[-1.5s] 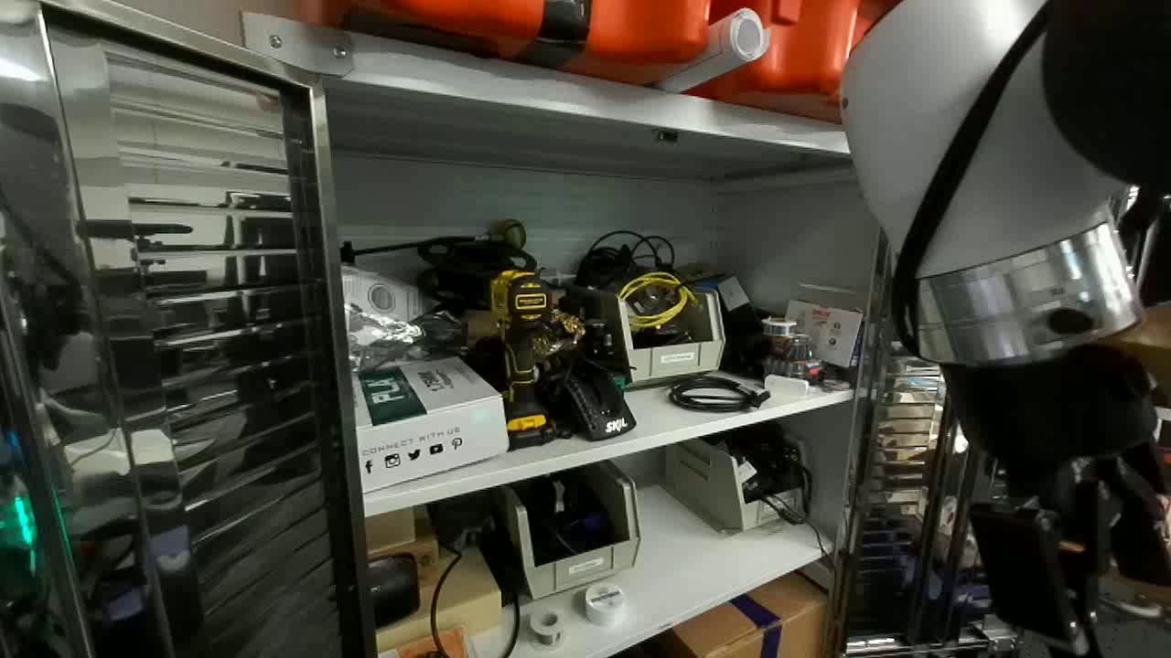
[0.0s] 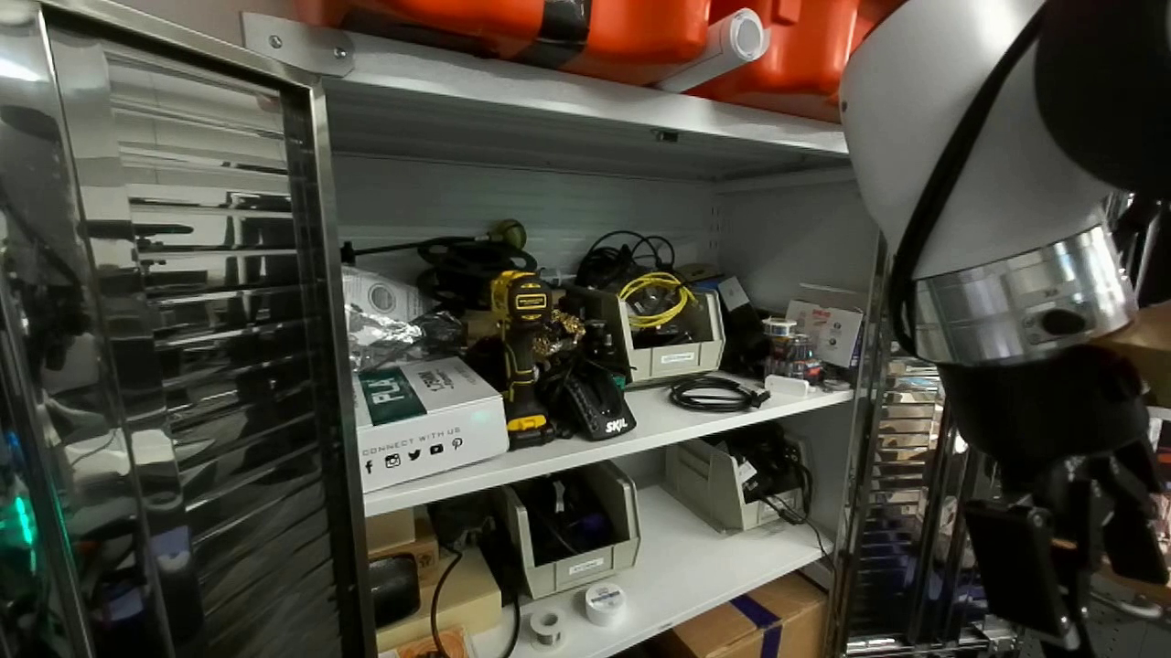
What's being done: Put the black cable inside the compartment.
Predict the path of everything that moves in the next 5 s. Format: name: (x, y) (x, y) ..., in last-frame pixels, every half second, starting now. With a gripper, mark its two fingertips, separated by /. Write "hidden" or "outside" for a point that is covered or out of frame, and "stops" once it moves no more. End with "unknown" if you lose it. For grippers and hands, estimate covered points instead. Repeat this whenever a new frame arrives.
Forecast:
gripper: (1136, 575)/outside (1009, 502)/(945, 560) (892, 436)/(826, 465) (807, 397)/(742, 406) (813, 382)/(749, 381) (813, 388)/(752, 381) (779, 400)/(723, 392) (769, 407)/(715, 402) (758, 408)/(734, 406) (761, 410)/(747, 410) (783, 390)/(768, 392)

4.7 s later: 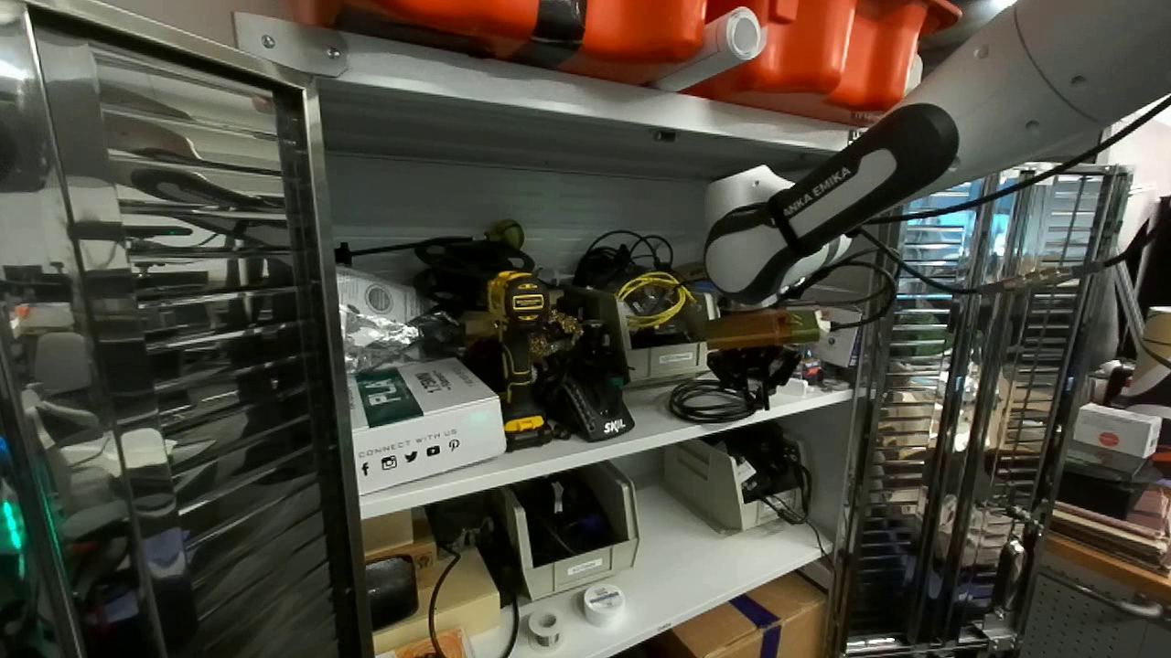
coiled black cable: (717, 400) (739, 387) (745, 355) (716, 332) (687, 310) (663, 295) (660, 306) stops
gripper: (766, 408)/(751, 408) (794, 383)/(778, 385) (804, 350)/(787, 352) (787, 307)/(771, 306) (739, 293)/(725, 291) (700, 294)/(687, 292) (705, 302)/(674, 297) (716, 297)/(666, 292) (772, 285)/(711, 289) (835, 338)/(763, 348) (892, 371)/(818, 380)

